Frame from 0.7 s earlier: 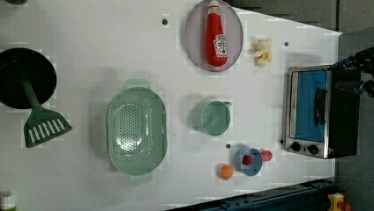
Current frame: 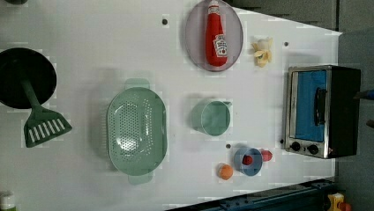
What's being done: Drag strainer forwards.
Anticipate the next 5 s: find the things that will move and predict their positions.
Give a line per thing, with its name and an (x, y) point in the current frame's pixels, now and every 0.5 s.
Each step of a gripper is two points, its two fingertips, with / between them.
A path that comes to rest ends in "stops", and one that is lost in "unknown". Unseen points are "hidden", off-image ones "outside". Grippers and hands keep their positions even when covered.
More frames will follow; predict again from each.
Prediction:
green oval strainer: (137, 131) (137, 131) (137, 131) (137, 131) (137, 131) (137, 129) (137, 125) (138, 103) (138, 86) (138, 72) (138, 57)
robot gripper: (354, 96)/(366, 123) (276, 102)/(283, 126) (203, 107)/(204, 129) (176, 108)/(177, 129) (151, 111)/(153, 132) (145, 105)/(147, 126) (142, 95)/(144, 116) (139, 74)/(141, 95) (139, 58)/(140, 80) (138, 43)/(140, 66) (137, 29)/(139, 52)

